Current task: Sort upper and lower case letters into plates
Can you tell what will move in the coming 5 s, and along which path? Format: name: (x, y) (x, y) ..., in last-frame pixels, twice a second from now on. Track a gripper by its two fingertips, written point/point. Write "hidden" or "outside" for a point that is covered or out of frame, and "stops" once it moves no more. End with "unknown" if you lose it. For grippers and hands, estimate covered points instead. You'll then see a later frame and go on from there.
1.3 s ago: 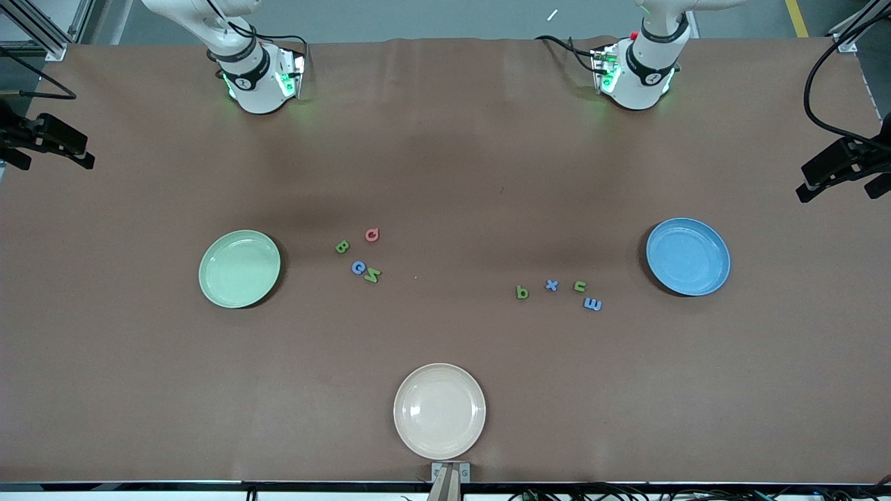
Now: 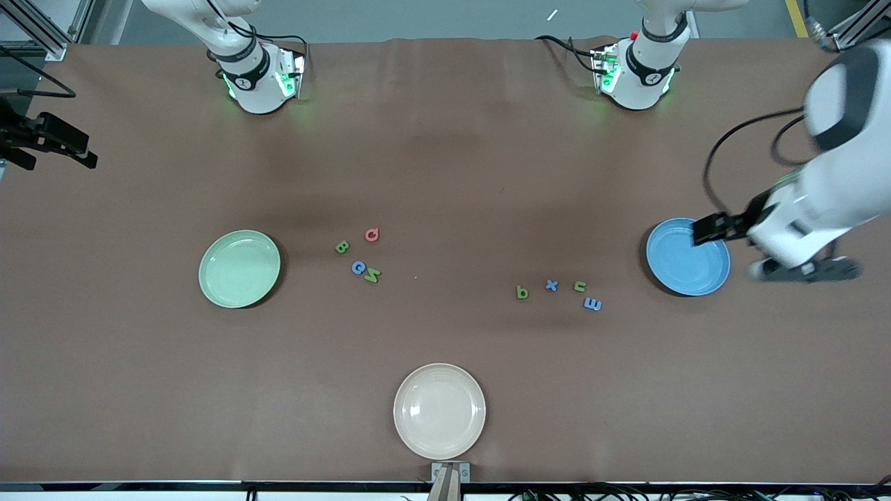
robot's left gripper: (697, 240)/(748, 240) (612, 285)/(656, 279) (587, 294)/(625, 287) (579, 293)/(615, 288) (577, 306)/(611, 301) (581, 306)/(603, 303) (584, 307)/(600, 305) (615, 289)/(633, 286) (688, 257)/(707, 260) stops
robot's right gripper: (38, 166)/(94, 164) (38, 170)/(93, 169) (72, 218)/(122, 219) (109, 217)/(152, 231) (197, 226)/(232, 248) (259, 232)/(289, 253) (296, 232)/(324, 252) (314, 240)/(340, 259) (326, 240)/(347, 257) (337, 242)/(350, 253) (340, 246)/(347, 252)

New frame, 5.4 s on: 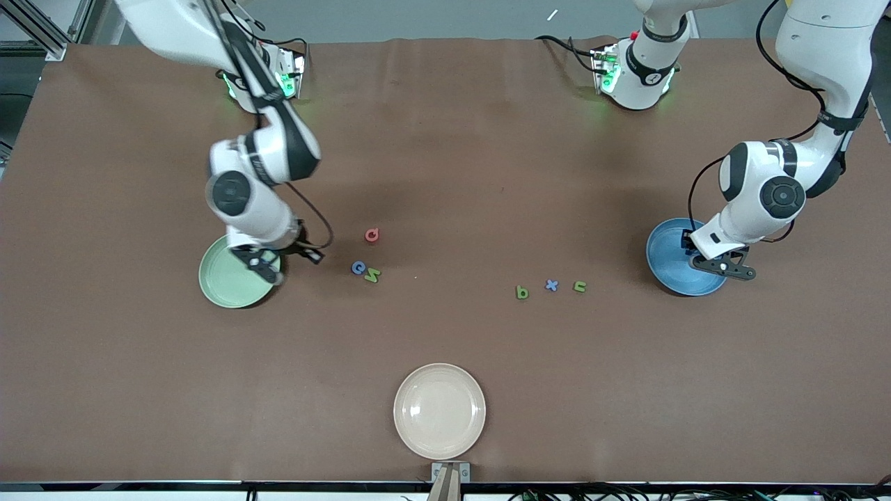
robot's left gripper: (688, 253)/(706, 257) (653, 261)/(691, 270) (600, 270)/(638, 272) (570, 276)/(606, 276) (566, 286)/(593, 285) (575, 289)/(586, 289) (582, 295)/(592, 294) (631, 277)/(643, 277) (659, 255)/(671, 256) (670, 251)/(680, 253) (678, 245)/(689, 247)
robot's right gripper: (307, 251)/(316, 257) (240, 253)/(249, 258) (237, 251)/(245, 256) (244, 250)/(253, 254) (231, 246)/(260, 260) (272, 248)/(302, 266) (300, 263)/(329, 279) (323, 262)/(351, 280) (333, 261)/(361, 278) (338, 259)/(365, 276) (343, 261)/(364, 274)

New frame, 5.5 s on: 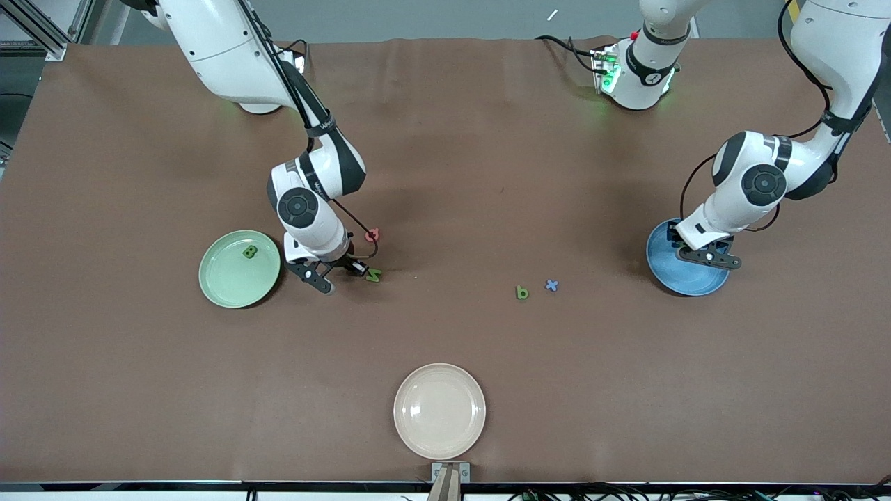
robot's left gripper: (674, 245)/(692, 249) (638, 254)/(677, 261) (576, 263)/(614, 264) (546, 270)/(581, 268) (534, 277)/(565, 274) (539, 280)/(562, 278) (544, 284)/(558, 283) (549, 287)/(558, 286) (566, 289)/(576, 287) (609, 271)/(619, 270) (663, 250)/(674, 250)
robot's right gripper: (349, 265)/(359, 272) (313, 267)/(324, 273) (241, 267)/(252, 271) (243, 263)/(254, 267) (252, 262)/(264, 265) (253, 262)/(265, 266) (245, 256)/(278, 266) (311, 245)/(343, 258) (339, 238)/(369, 252) (354, 233)/(383, 248) (362, 228)/(390, 244)

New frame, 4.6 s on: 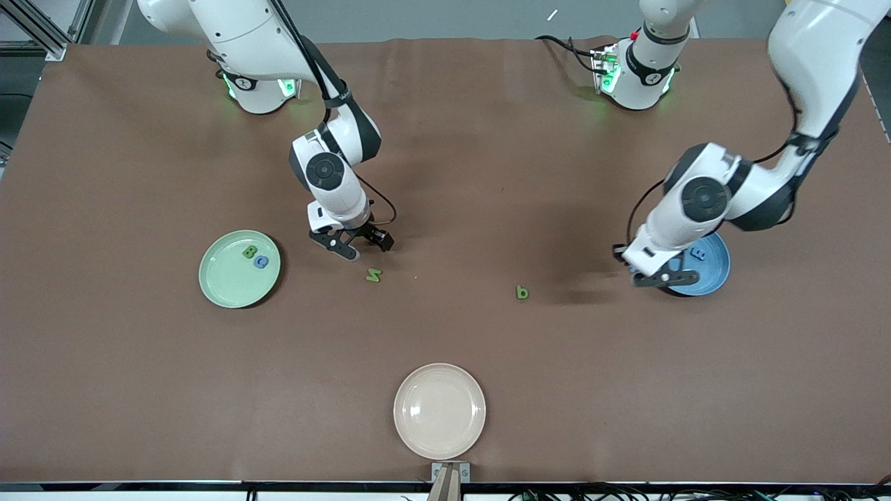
red capital letter Q: hidden (372, 235) hidden hidden hidden hidden hidden hidden (227, 266) hidden hidden
robot's left gripper: (626, 263)/(637, 262) (668, 249)/(679, 249) (664, 245)/(675, 245) (662, 244)/(672, 246) (661, 245)/(674, 246) (643, 253)/(681, 259) (587, 258)/(626, 258) (526, 272)/(562, 265) (506, 290)/(540, 281) (506, 294)/(528, 288) (511, 295)/(523, 292)
robot's right gripper: (357, 232)/(385, 247) (363, 228)/(390, 243) (365, 230)/(387, 242) (368, 233)/(379, 239) (329, 241)/(341, 248) (241, 257)/(255, 261) (203, 262)/(216, 265) (218, 263)/(231, 266) (218, 263)/(232, 266) (208, 262)/(242, 269) (262, 261)/(295, 275)

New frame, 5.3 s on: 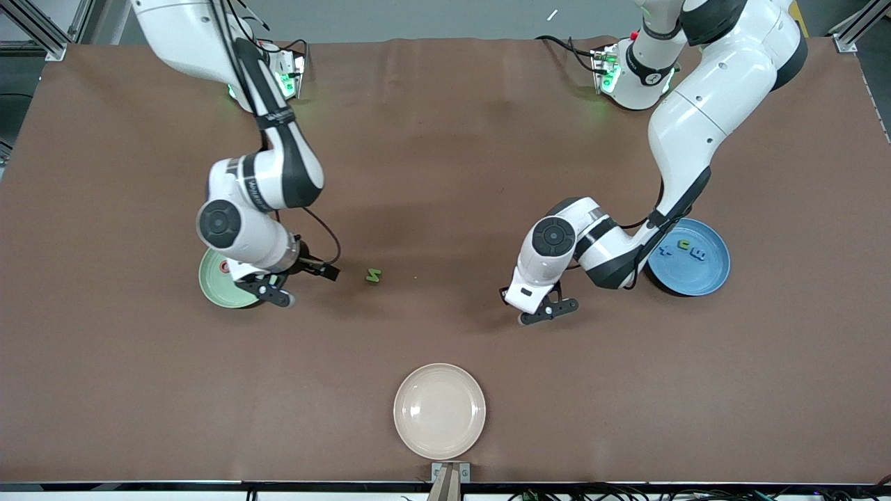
robot's left gripper: (517, 301)/(529, 298) (547, 295)/(557, 293) (605, 272)/(615, 270) (656, 257)/(666, 256) (674, 264)/(684, 264) (682, 268)/(692, 268) (675, 268)/(702, 270) (670, 271)/(709, 274) (654, 272)/(691, 274) (626, 265)/(664, 266) (625, 250)/(666, 250)
robot's right gripper: (301, 260)/(334, 274) (342, 265)/(375, 276) (351, 271)/(383, 280) (354, 271)/(382, 280) (360, 272)/(381, 279) (365, 275)/(377, 279) (335, 275)/(347, 279) (260, 278)/(273, 280) (230, 281)/(243, 282) stops

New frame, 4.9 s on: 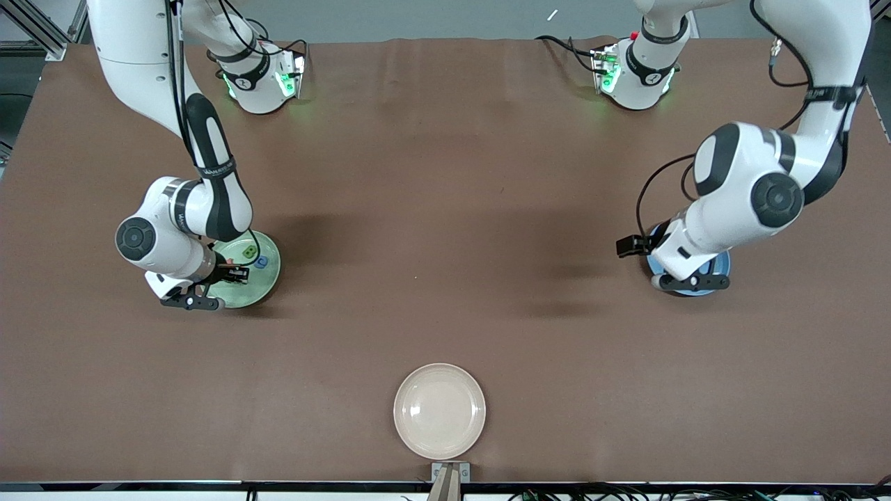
robot's left gripper: (622, 253)/(662, 253) (676, 236)/(720, 234) (758, 193)/(811, 191) (769, 171)/(825, 171) (767, 170)/(823, 171) (763, 171)/(819, 173) (766, 186)/(823, 188) (769, 191)/(827, 193) stops
robot's right gripper: (233, 279)/(245, 280) (226, 278)/(254, 280) (218, 276)/(254, 278) (149, 252)/(189, 256) (107, 242)/(151, 245) (111, 239)/(155, 241) (90, 230)/(137, 232) (83, 218)/(133, 220) (81, 220)/(131, 221) (58, 222)/(111, 224) (59, 218)/(111, 221)

